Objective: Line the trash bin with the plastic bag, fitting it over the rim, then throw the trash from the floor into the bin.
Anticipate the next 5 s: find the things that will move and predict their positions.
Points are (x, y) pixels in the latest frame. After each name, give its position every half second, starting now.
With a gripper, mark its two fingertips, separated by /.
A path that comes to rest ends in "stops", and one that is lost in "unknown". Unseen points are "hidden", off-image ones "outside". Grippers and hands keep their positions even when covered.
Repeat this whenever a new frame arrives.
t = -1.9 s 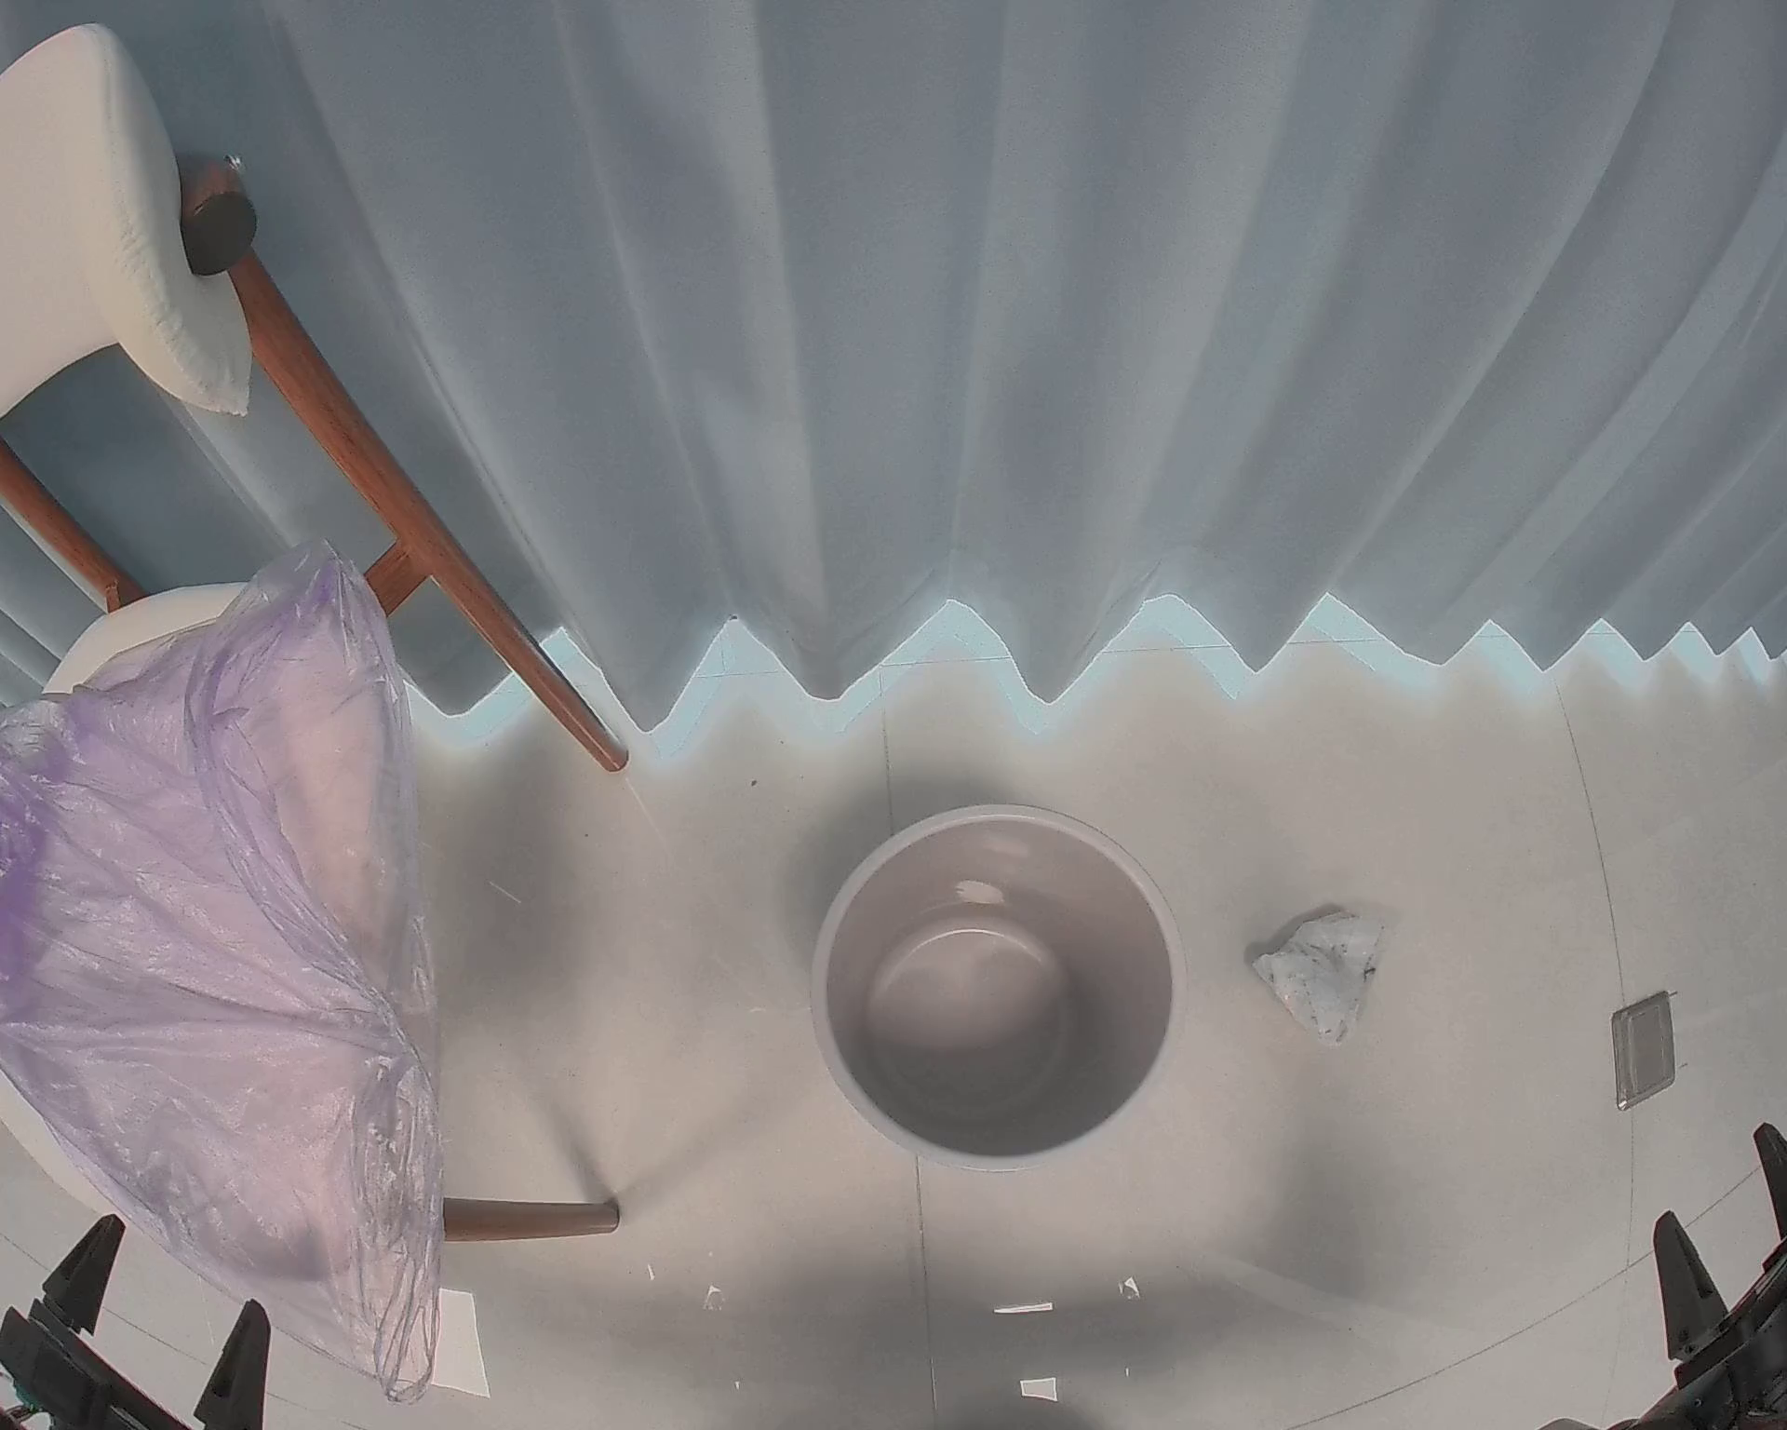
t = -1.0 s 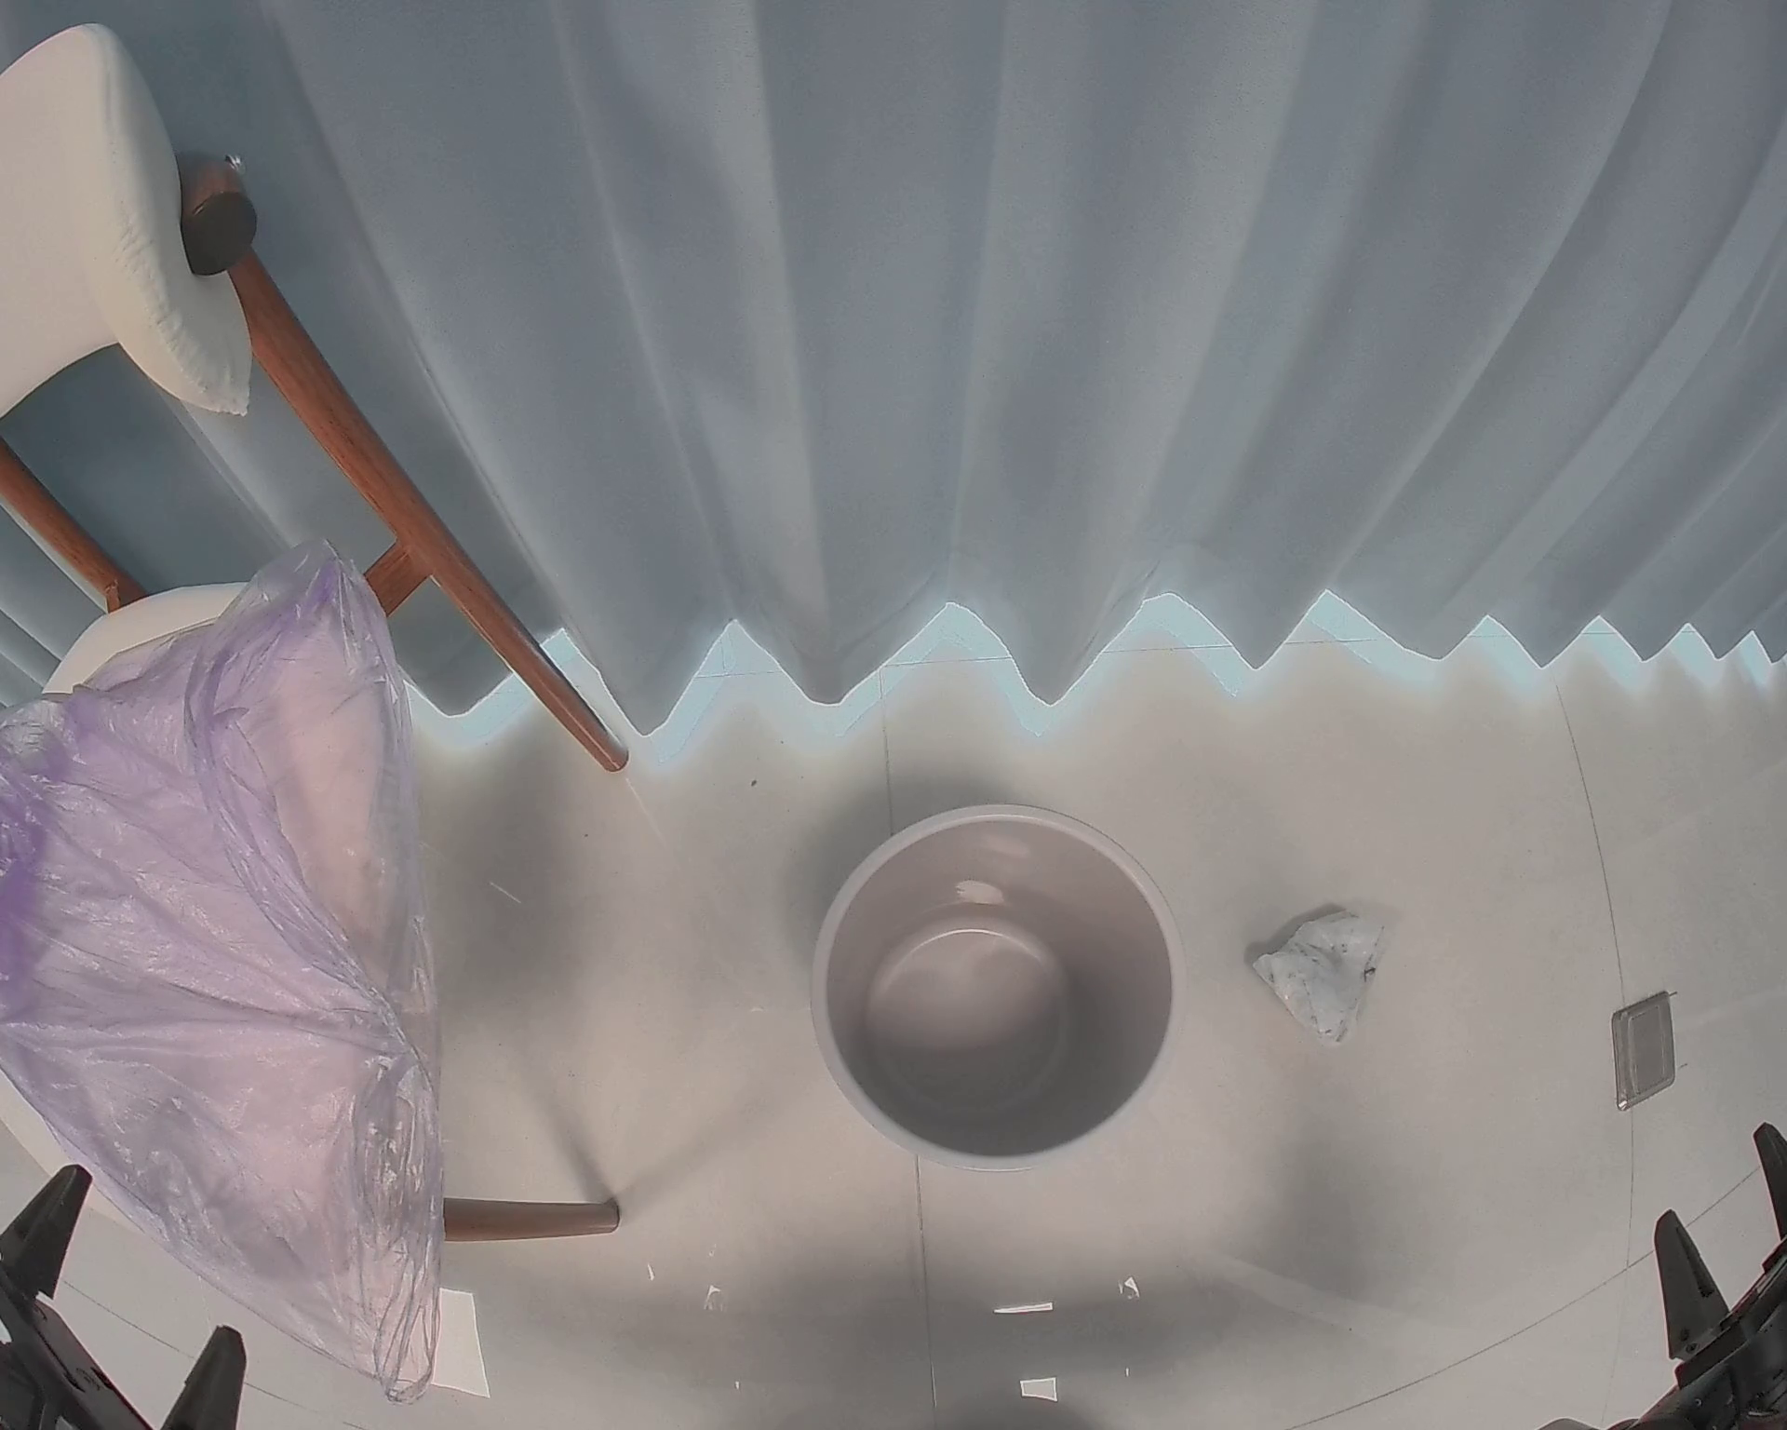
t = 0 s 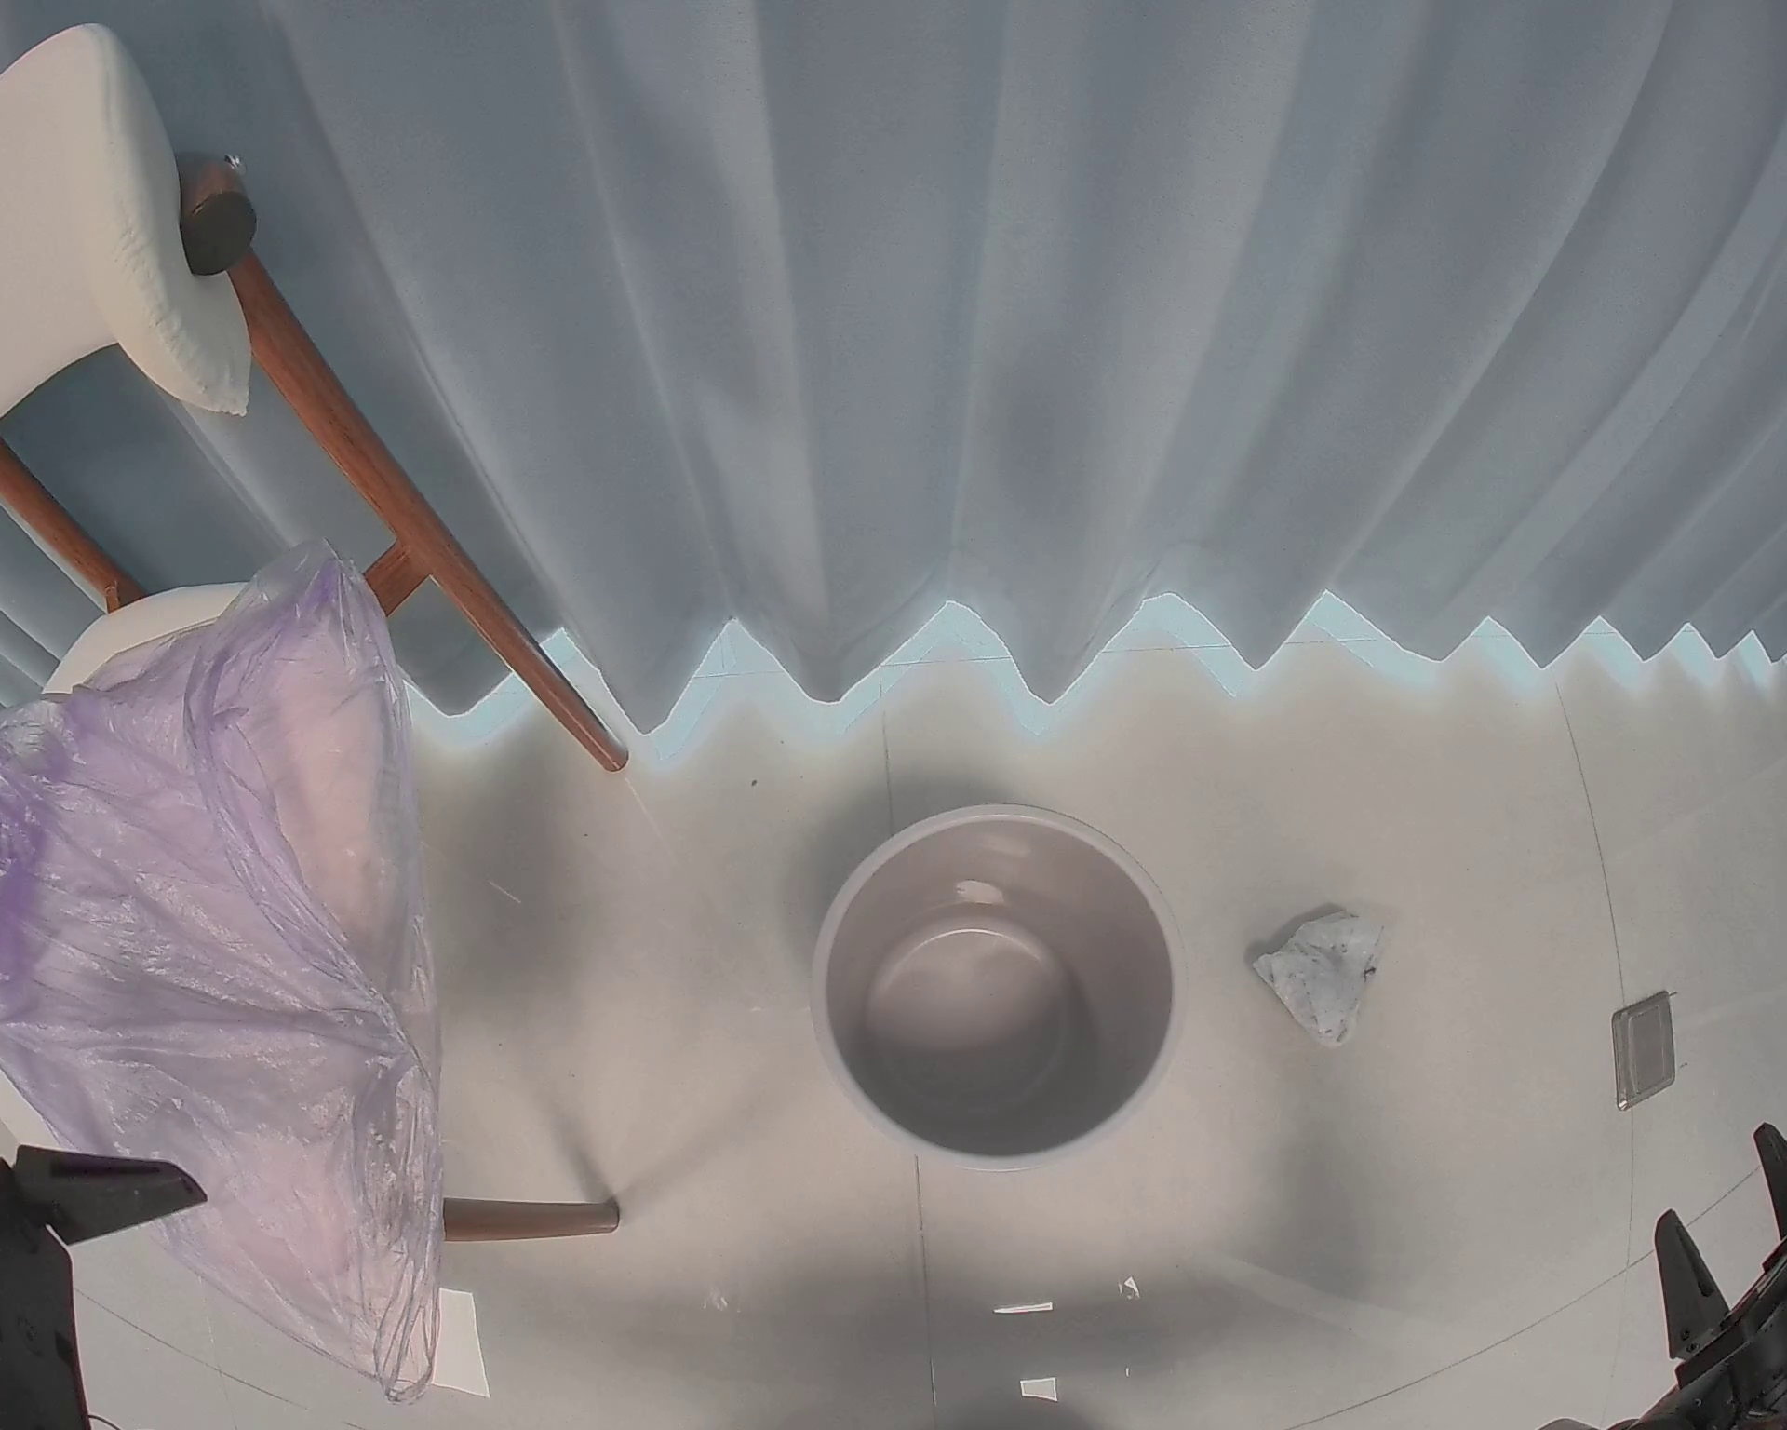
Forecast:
purple plastic bag: (229, 964) (229, 964) (229, 964) (229, 964) (229, 964) (229, 964) (229, 964) (229, 964) (227, 960) (221, 943) (212, 916)
robot's left gripper: (180, 1187)/outside (193, 1002)/(239, 1312) (300, 765)/(388, 1008) (271, 781)/(460, 890) (231, 876)/(420, 983) (246, 924)/(429, 1035) (263, 931)/(444, 1044) (267, 898)/(443, 1006) (275, 934)/(438, 1043) (317, 993)/(329, 1001) (287, 933)/(298, 939)

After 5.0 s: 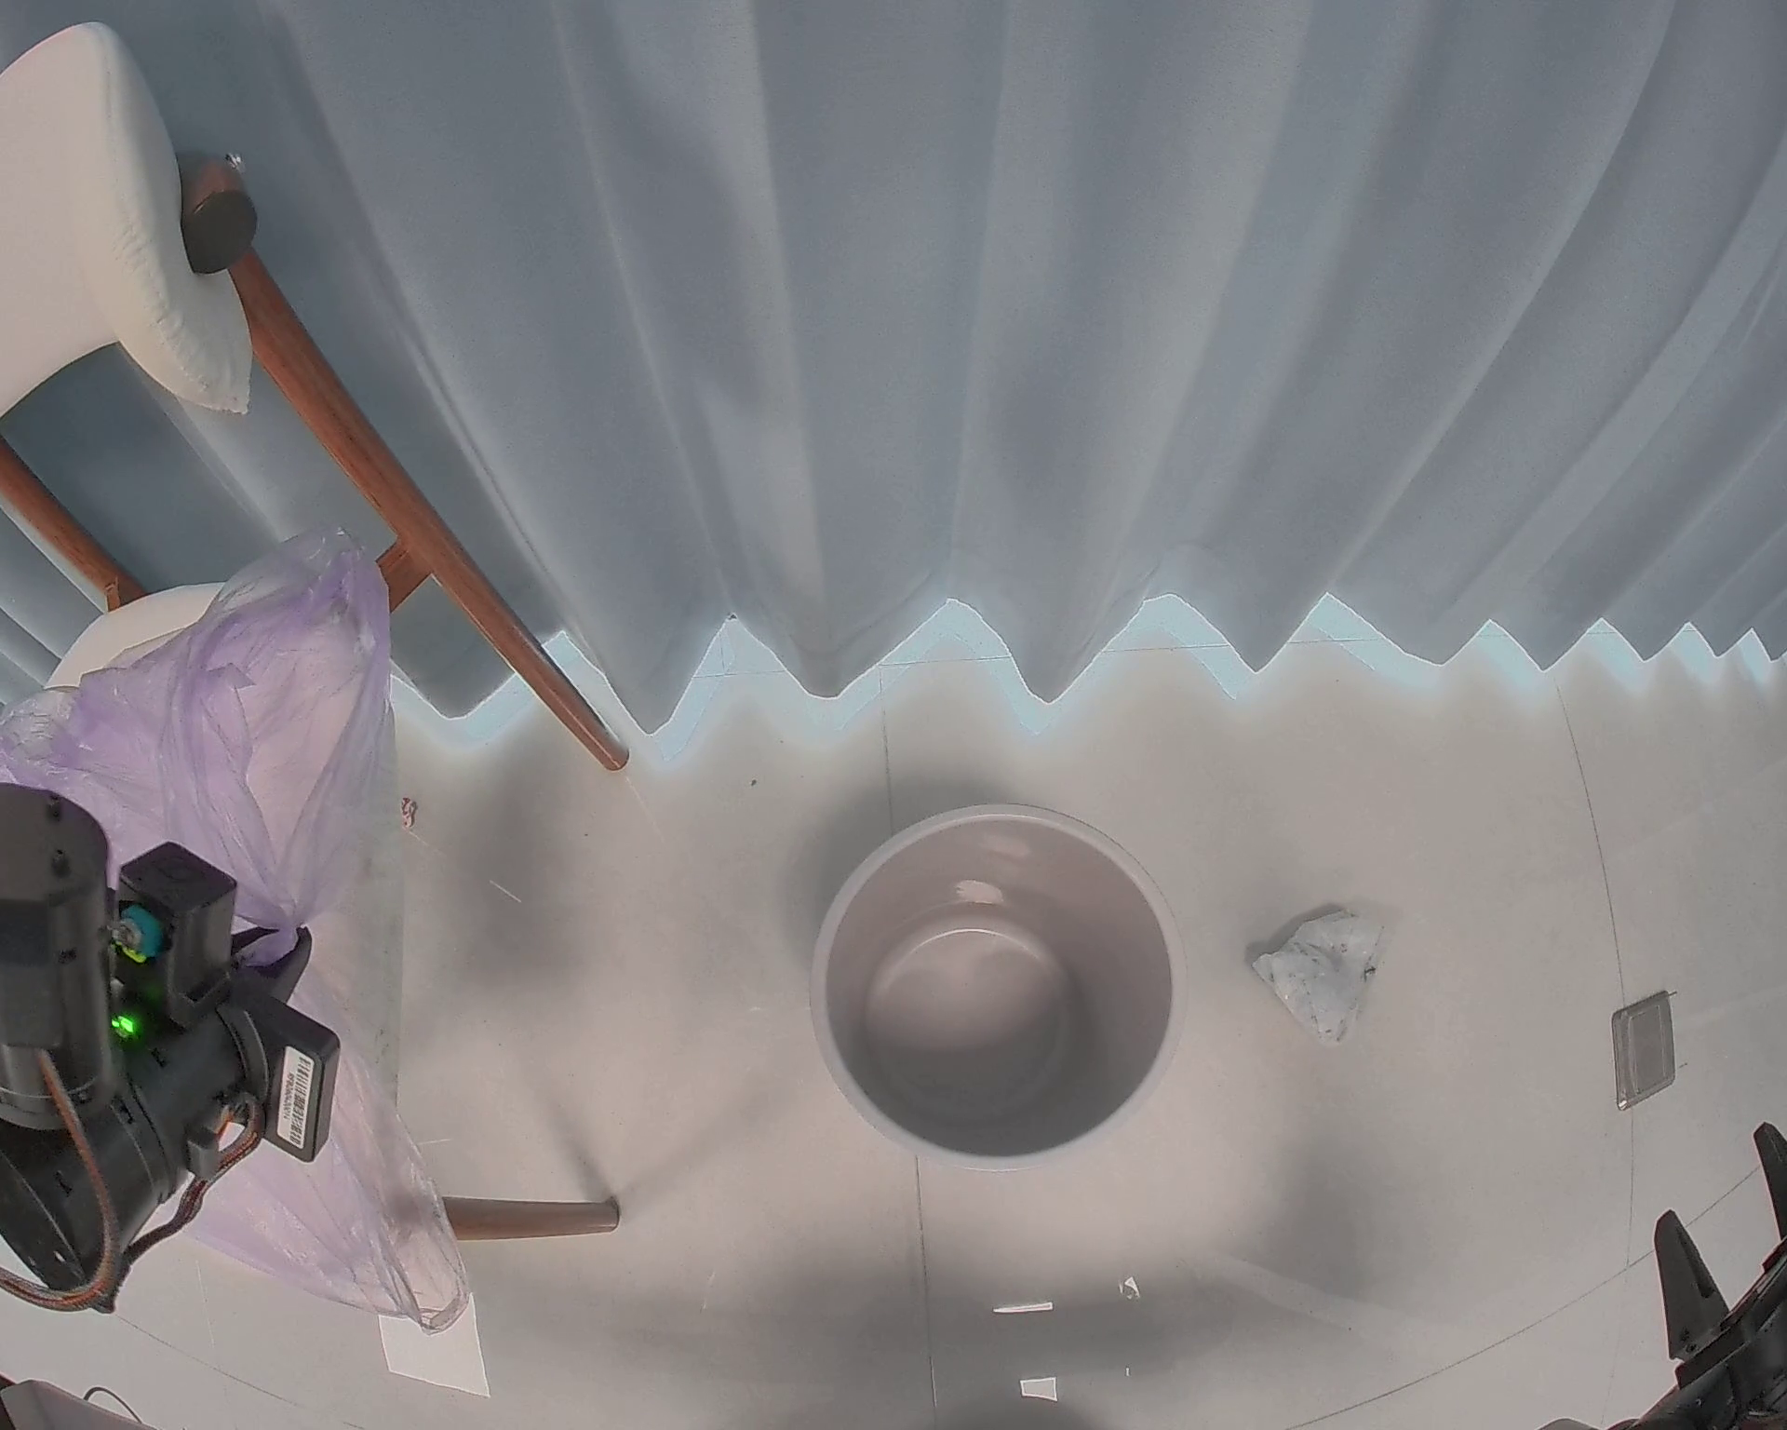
purple plastic bag: (212, 916) (241, 931) (290, 955) (410, 939) (530, 923) (659, 895) (832, 813) (1047, 793) (1090, 832) (1134, 871) (1114, 961)
robot's left gripper: (287, 933)/(298, 939) (266, 916)/(277, 922) (324, 955)/(333, 961) (363, 885)/(370, 889) (484, 763)/(491, 763) (695, 661)/(705, 659) (936, 532)/(949, 528) (1145, 526)/(1161, 522) (1158, 647)/(1172, 645) (1089, 748)/(1102, 747) (1087, 946)/(1100, 948)

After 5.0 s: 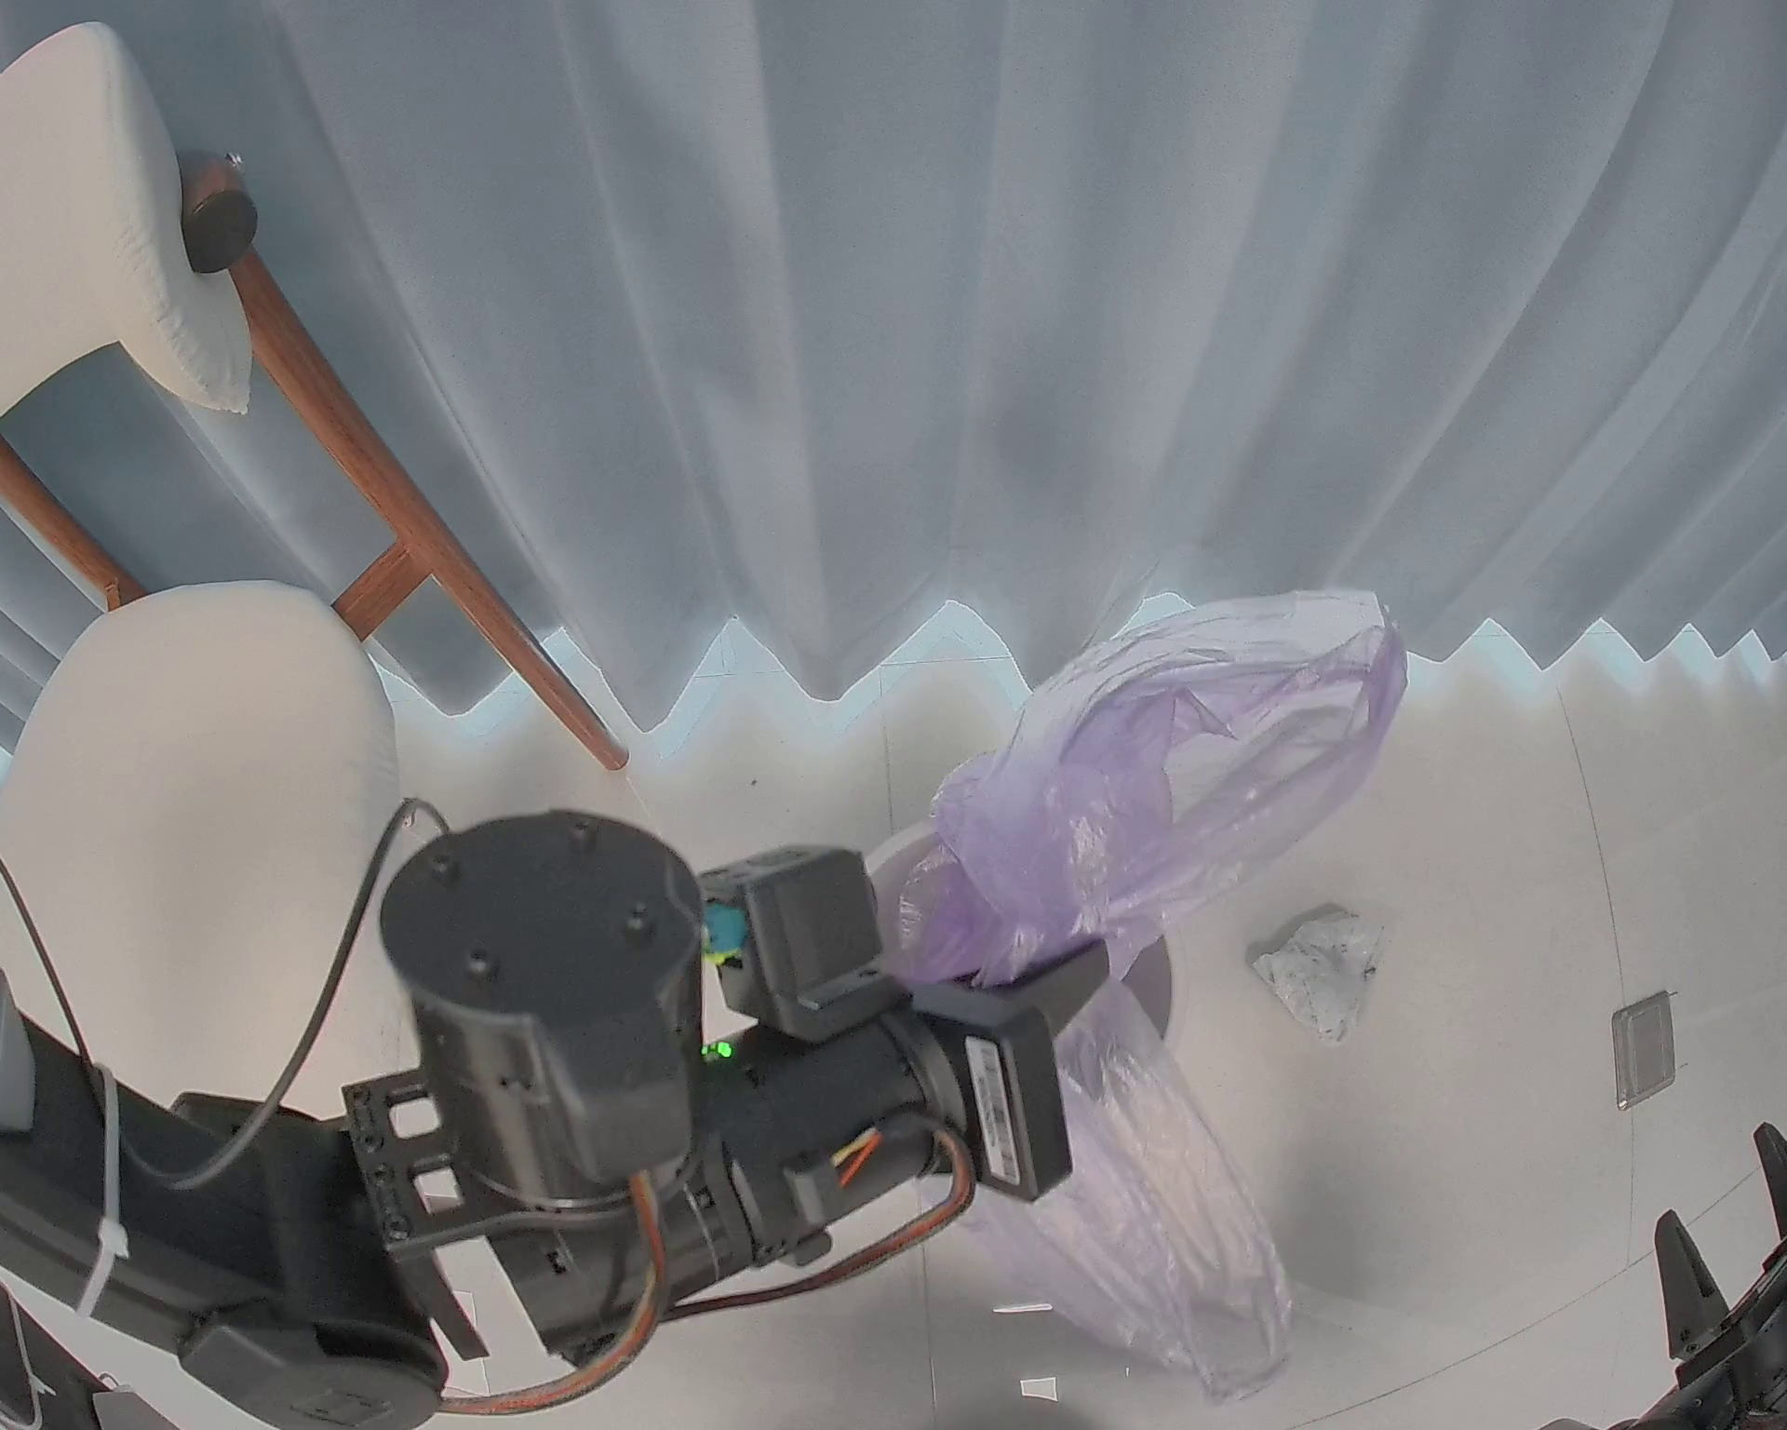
purple plastic bag: (1114, 961) (1103, 1017) (1103, 992) (1106, 966) (1110, 954) (1118, 961) stops
robot's left gripper: (1087, 946)/(1100, 948) (1073, 992)/(1087, 995) (1052, 894)/(1065, 896) (1114, 878)/(1126, 880) (1099, 858)/(1109, 862) (1146, 910)/(1154, 919) (1154, 904)/(1162, 913) (1137, 926)/(1146, 935) (1119, 935)/(1127, 944) stops
robot's right gripper: (1661, 1227)/(1752, 1142) (1661, 1227)/(1752, 1142) (1659, 1229)/(1752, 1143) (1658, 1229)/(1751, 1143) (1659, 1228)/(1752, 1142) (1655, 1235)/(1747, 1145) (1707, 1190)/outside (1715, 1126)/(1752, 1071) (1611, 963)/(1625, 1018) (1435, 894)/(1483, 967) (1330, 810)/(1398, 891)

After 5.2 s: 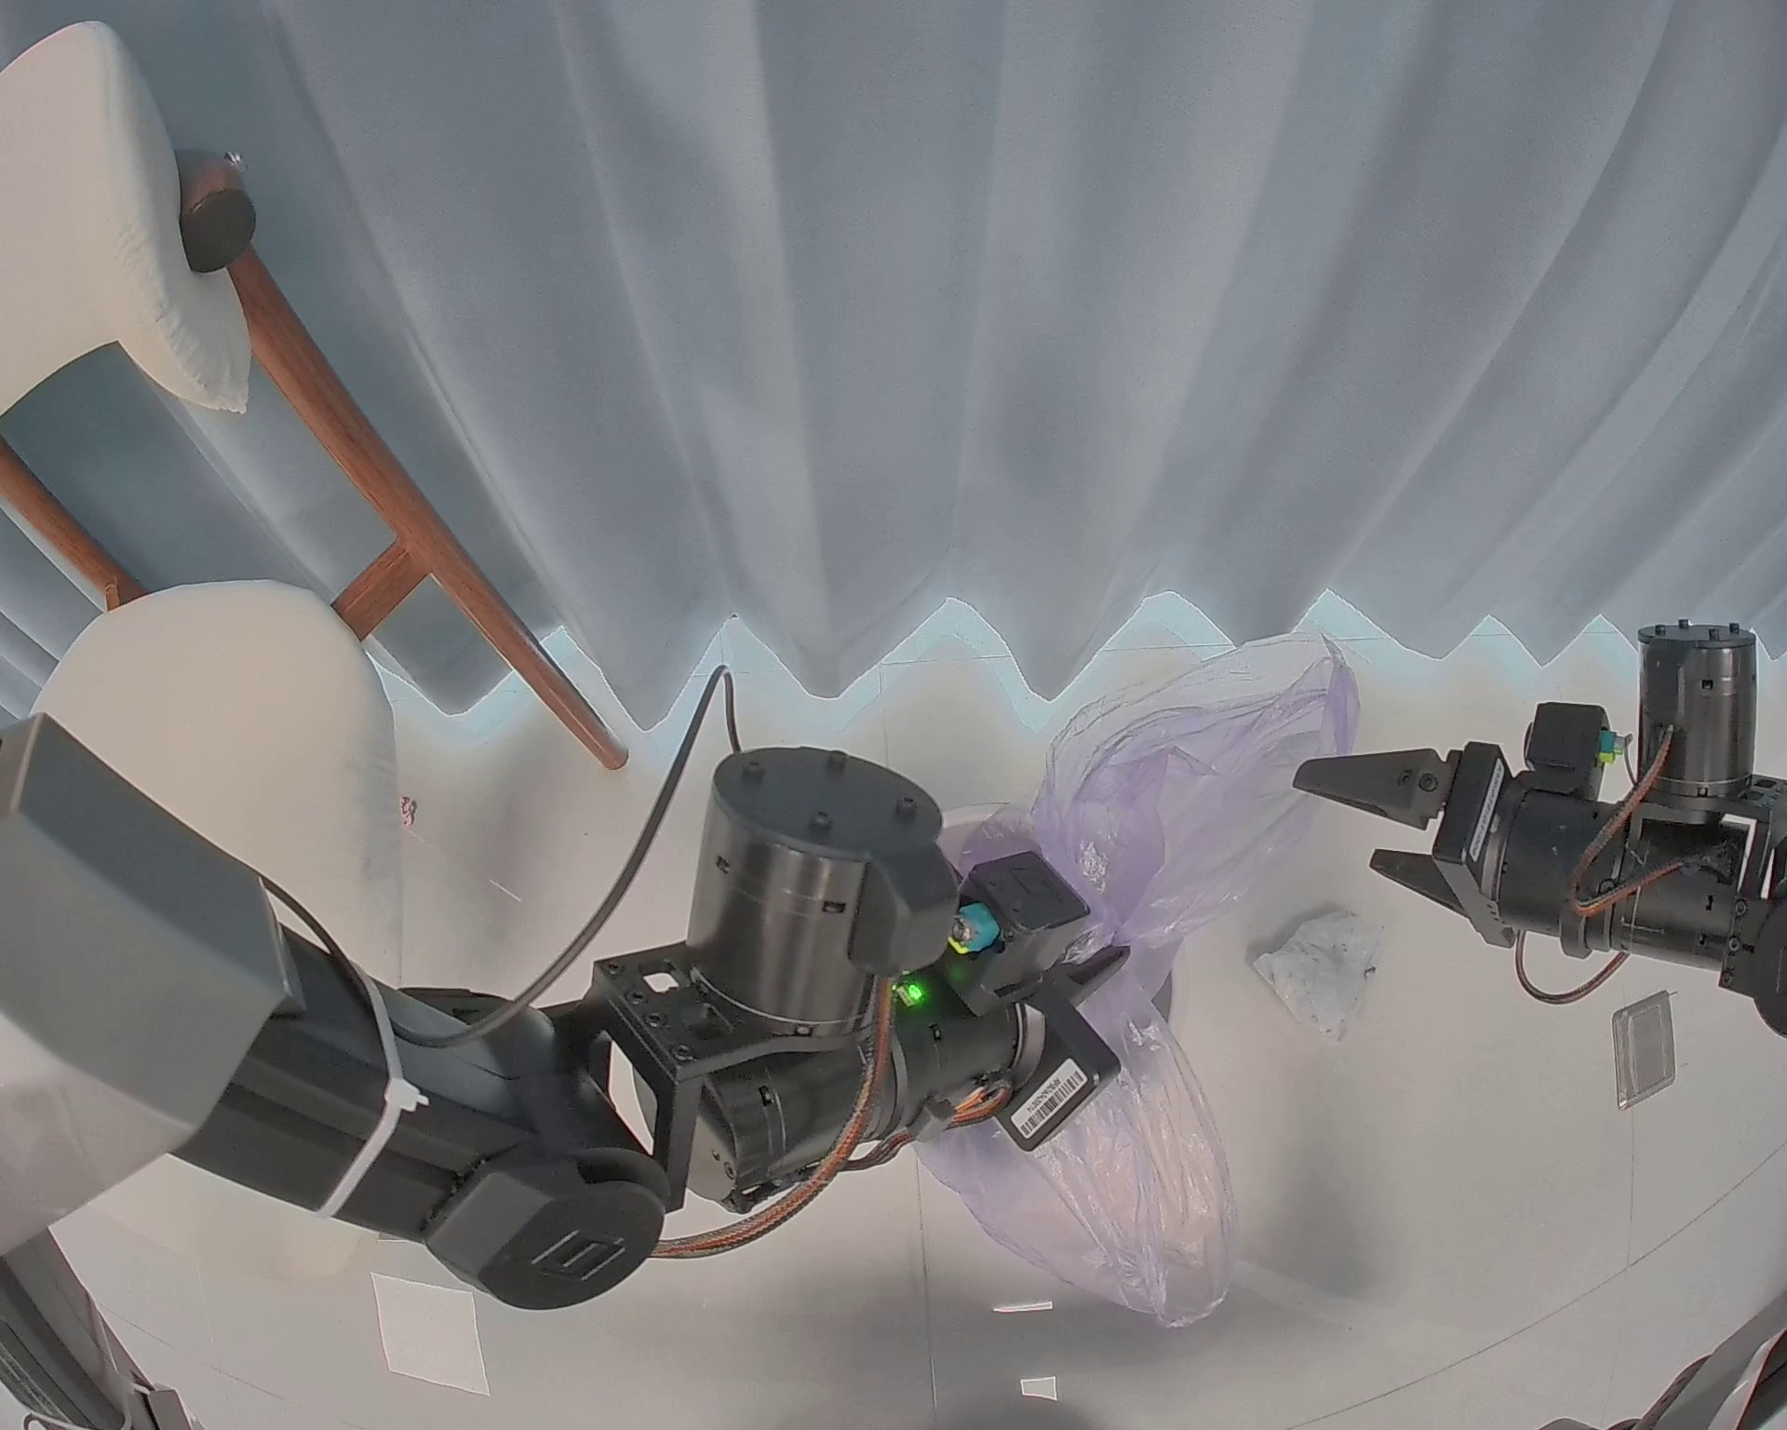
purple plastic bag: (1125, 966) (1125, 968) (1122, 972) (1119, 970) (1105, 961) (1090, 952) (1076, 945) (1070, 947) (1064, 949) (1057, 943) (1051, 932)
robot's left gripper: (1109, 931)/(1118, 940) (1109, 932)/(1118, 941) (1112, 941)/(1120, 950) (1073, 890)/(1181, 1000) (937, 833)/(1096, 968) (843, 814)/(1002, 938) (821, 884)/(924, 966) (835, 937)/(843, 943) (885, 929)/(893, 933) (880, 867)/(889, 868) (910, 891)/(919, 891)
robot's right gripper: (1301, 790)/(1374, 873) (1227, 765)/(1315, 846) (1247, 816)/(1253, 820) (1251, 796)/(1256, 801) (1257, 814)/(1262, 818) (1271, 840)/(1276, 843) (1280, 846)/(1285, 849) (1294, 926)/(1299, 928) (1277, 954)/(1283, 956) (1276, 960)/(1281, 962) (1280, 979)/(1286, 981)

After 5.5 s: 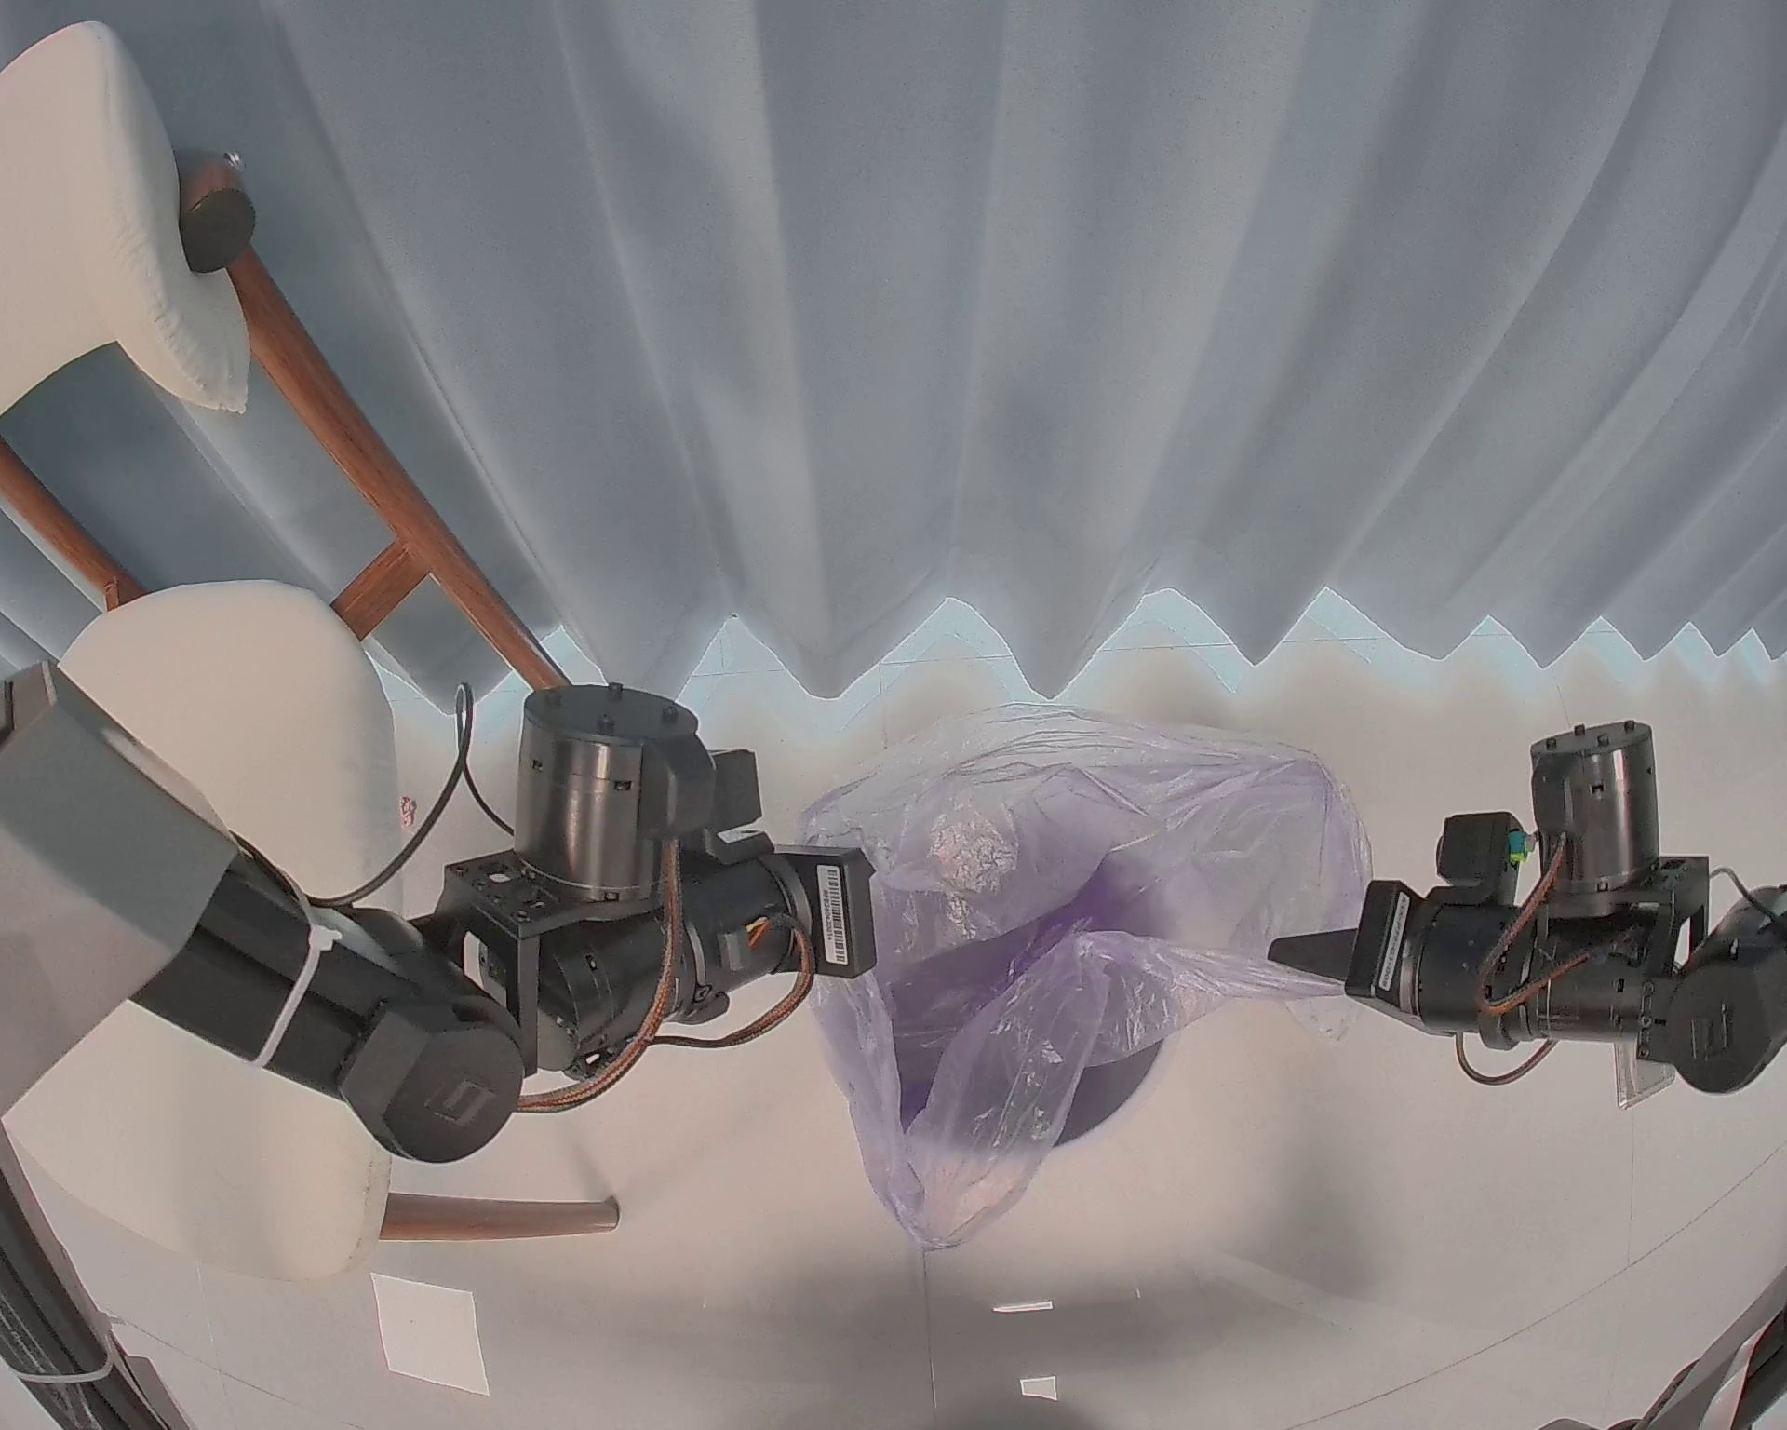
purple plastic bag: (1044, 922) (1031, 893) (1018, 864) (1006, 863) (994, 905) (991, 922) (1002, 900) (999, 869) stops
robot's left gripper: (859, 850)/(868, 851) (871, 827)/(879, 828) (846, 783)/(853, 784) (784, 798)/(791, 798) (753, 873)/(760, 874) (753, 935)/(760, 936) (758, 896)/(765, 897) (787, 881)/(794, 882) (780, 864)/(788, 865) (773, 832)/(781, 832) (766, 838)/(774, 839)
robot's right gripper: (1273, 964)/(1279, 966) (1253, 866)/(1258, 869) (1242, 799)/(1247, 803) (1208, 792)/(1213, 794) (1229, 828)/(1234, 830) (1240, 841)/(1249, 845) (1228, 729)/(1292, 823) (1146, 715)/(1218, 836) (1164, 779)/(1251, 905) (1137, 798)/(1234, 924) (1015, 778)/(1125, 892)

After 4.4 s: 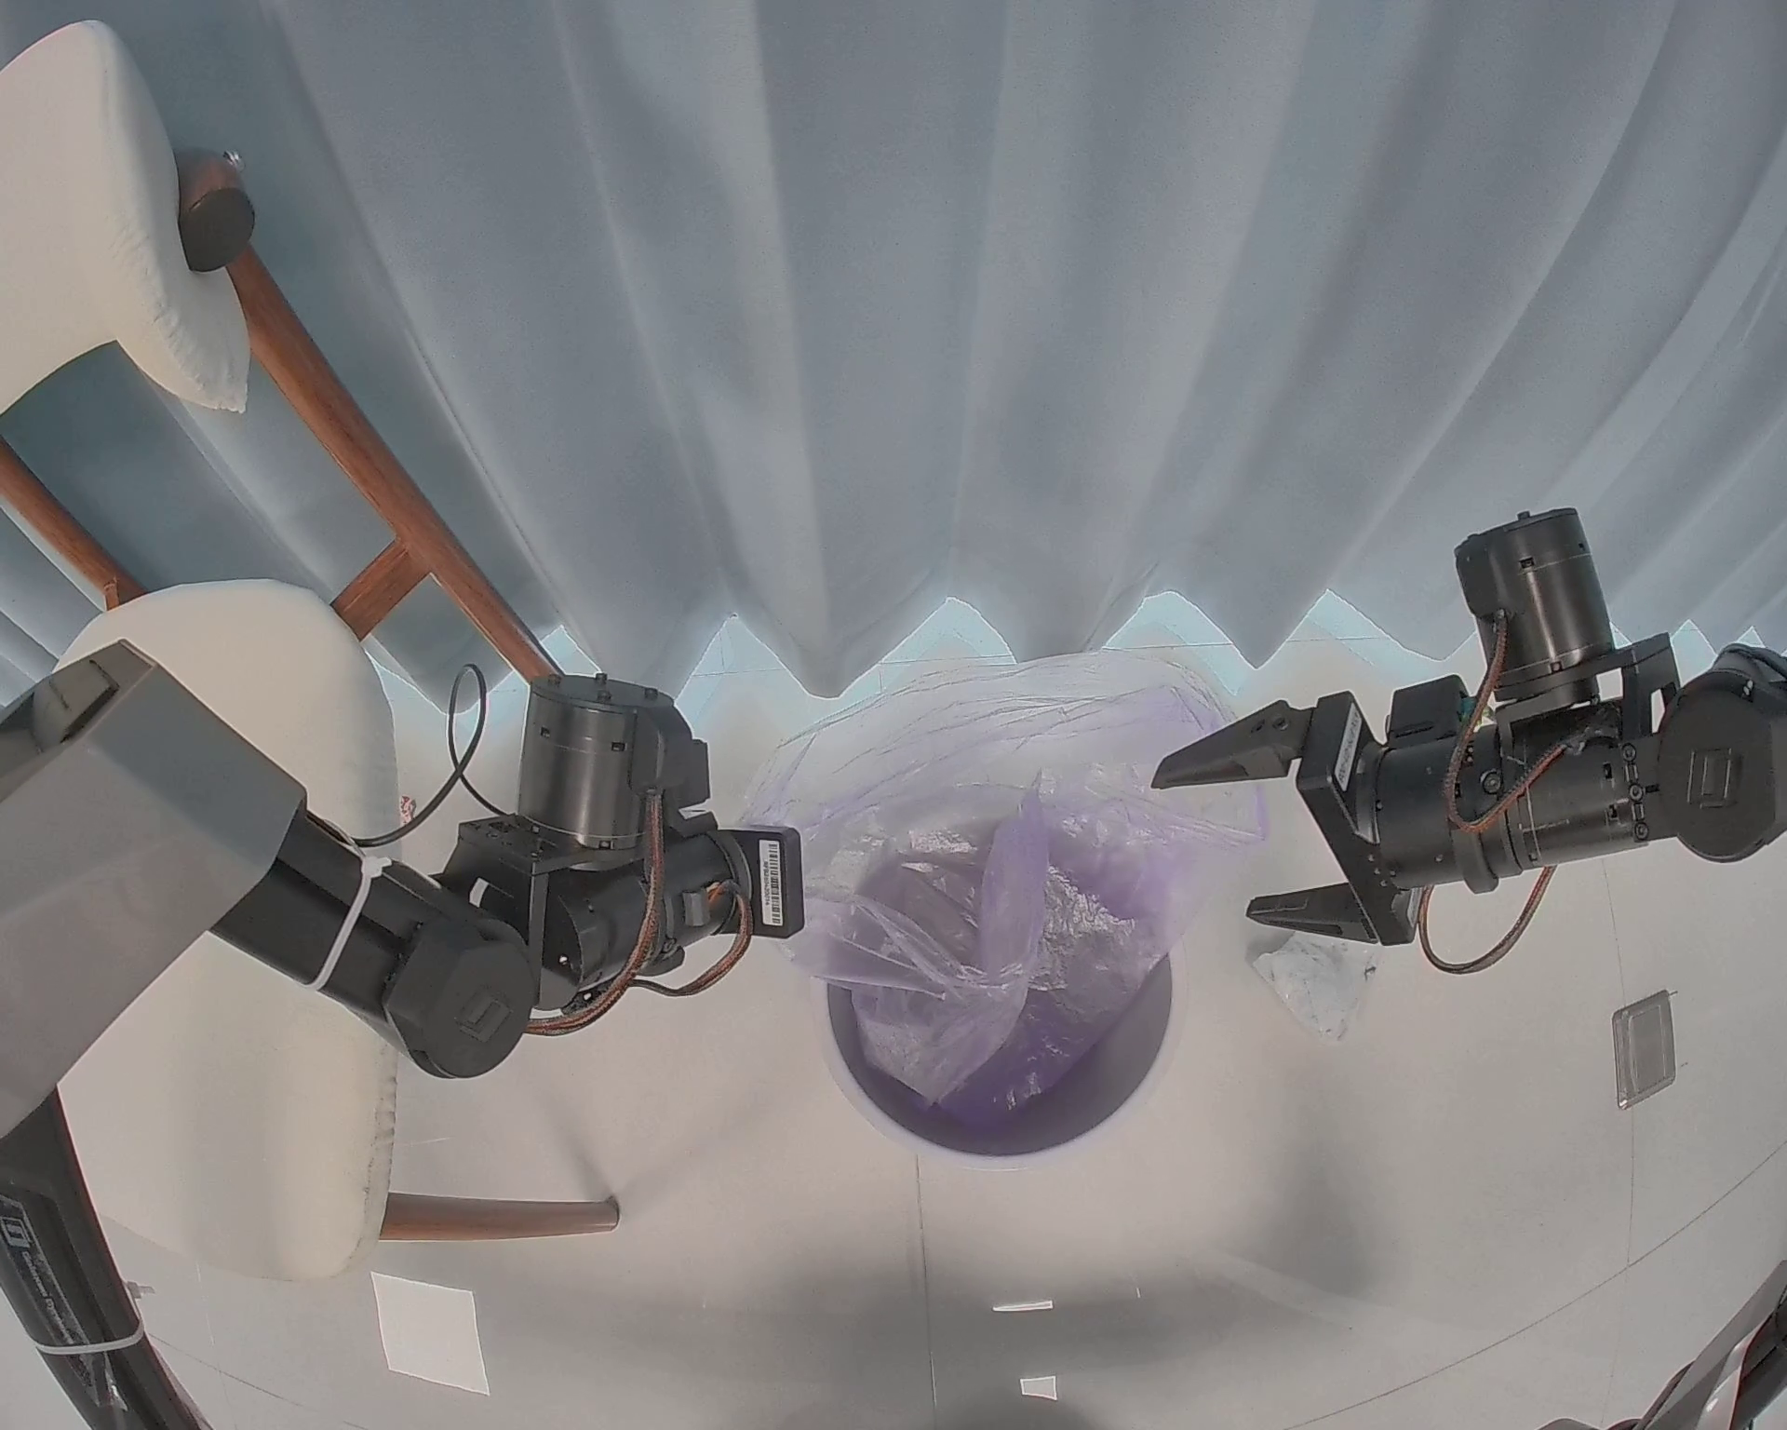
purple plastic bag: (1000, 863) (994, 863) (983, 865) (969, 862) (958, 857) (958, 855) (956, 877) (985, 870) (1010, 884) (1016, 944) (1021, 1005)
robot's left gripper: (773, 835)/(780, 836) (771, 839)/(778, 839) (758, 819)/(766, 820) (715, 806)/(723, 807) (708, 855)/(715, 856) (733, 961)/(741, 963) (751, 1001)/(759, 1003) (790, 1015)/(798, 1017) (816, 1038)/(823, 1040) (768, 1101)/(775, 1103) (745, 1147)/(752, 1150)
robot's right gripper: (1159, 794)/(1253, 923) (1030, 784)/(1139, 901) (980, 769)/(1088, 876) (1092, 818)/(1099, 824) (1141, 809)/(1148, 815) (1081, 615)/(1088, 621) (1106, 724)/(1112, 729) (1240, 793)/(1245, 798) (1258, 889)/(1264, 893) (1256, 1004)/(1261, 1007) (1248, 1072)/(1253, 1075)

